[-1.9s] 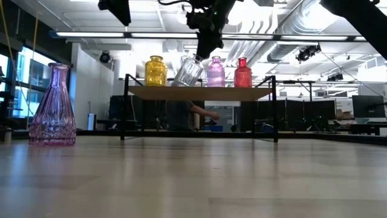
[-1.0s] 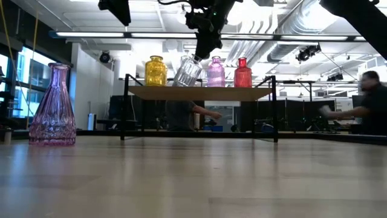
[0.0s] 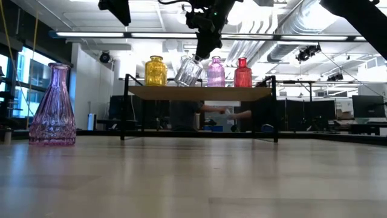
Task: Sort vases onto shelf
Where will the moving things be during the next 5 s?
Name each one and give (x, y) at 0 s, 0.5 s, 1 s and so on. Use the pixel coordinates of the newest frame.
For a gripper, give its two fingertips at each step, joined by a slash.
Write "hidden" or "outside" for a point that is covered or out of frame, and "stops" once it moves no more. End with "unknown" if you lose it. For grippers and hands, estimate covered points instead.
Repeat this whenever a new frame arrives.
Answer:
robot's left gripper: (128, 25)/(130, 23) (128, 25)/(130, 23) (128, 25)/(130, 23) (128, 25)/(130, 23) (128, 25)/(130, 23) (128, 25)/(130, 23) (128, 25)/(130, 23) (120, 22)/(121, 19) (108, 5)/(106, 0) (66, 45)/(64, 41) (61, 55)/(58, 52)
robot's right gripper: (197, 61)/(198, 61) (198, 62)/(199, 62) (198, 61)/(198, 62) (195, 60)/(197, 61) (189, 59)/(191, 60) (185, 59)/(188, 61) (184, 53)/(187, 54) (194, 44)/(196, 46) (214, 25)/(217, 29) (224, 13)/(226, 18) (225, 4)/(226, 9)

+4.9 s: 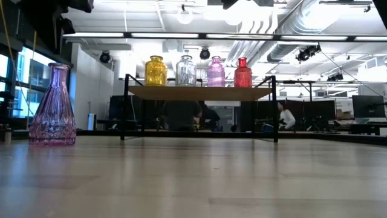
tall purple glass vase: (54, 108) (54, 108) (57, 108) (56, 108) (55, 108) (56, 108) (79, 93) (81, 88) (108, 54) (125, 30) (125, 31)
robot's left gripper: (60, 54)/(56, 50) (63, 62)/(61, 60) (70, 70)/(68, 68) (63, 66)/(61, 65) (63, 78)/(61, 77) (66, 74)/(65, 74) (80, 58)/(80, 58) (78, 51)/(78, 50) (96, 19)/(96, 18) outside outside
robot's right gripper: (225, 5)/(226, 10) outside/(226, 4) outside/(226, 3) outside/(226, 3) outside/(226, 3) outside/(226, 3) outside/(227, 1) outside outside (215, 4)/(216, 9) (207, 17)/(208, 23)

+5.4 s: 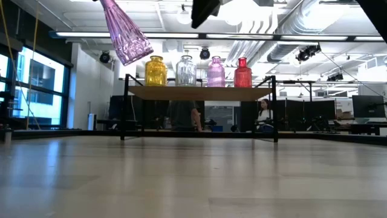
tall purple glass vase: (125, 31) (125, 31) (125, 30) (135, 24) (149, 16) (162, 8) (168, 6) (169, 7) (173, 7) (192, 9) (220, 18)
robot's right gripper: (197, 21)/(197, 27) (201, 22)/(202, 32) (216, 36)/(214, 54) outside/(175, 1) outside outside outside outside outside outside (198, 1)/(200, 3)

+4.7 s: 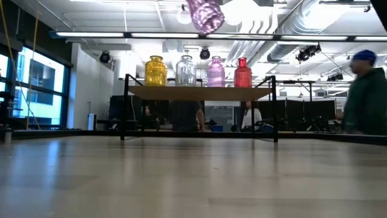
tall purple glass vase: (204, 10) (232, 24) (229, 42) (225, 52) (221, 59) (220, 57) (217, 65) stops
robot's right gripper: outside (211, 10)/(213, 12) (217, 23)/(219, 26) (210, 33)/(213, 35) (217, 39)/(220, 40) (215, 38)/(218, 39) (211, 48)/(214, 49) (211, 51)/(214, 52) stops

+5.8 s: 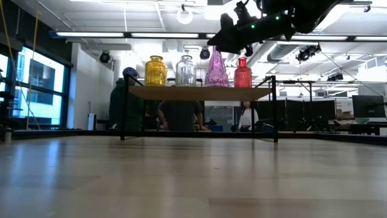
robot's right gripper: (208, 44)/(214, 49) (211, 31)/(217, 37) outside outside outside outside outside outside outside outside outside

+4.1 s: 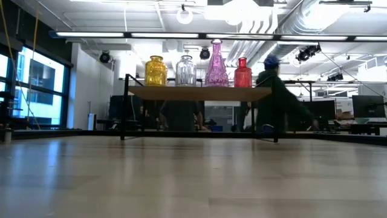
round red glass vase: hidden hidden hidden (1, 51) (106, 28) (154, 18) (165, 15) (175, 12) stops
robot's left gripper: outside outside outside outside (110, 4)/outside outside outside stops

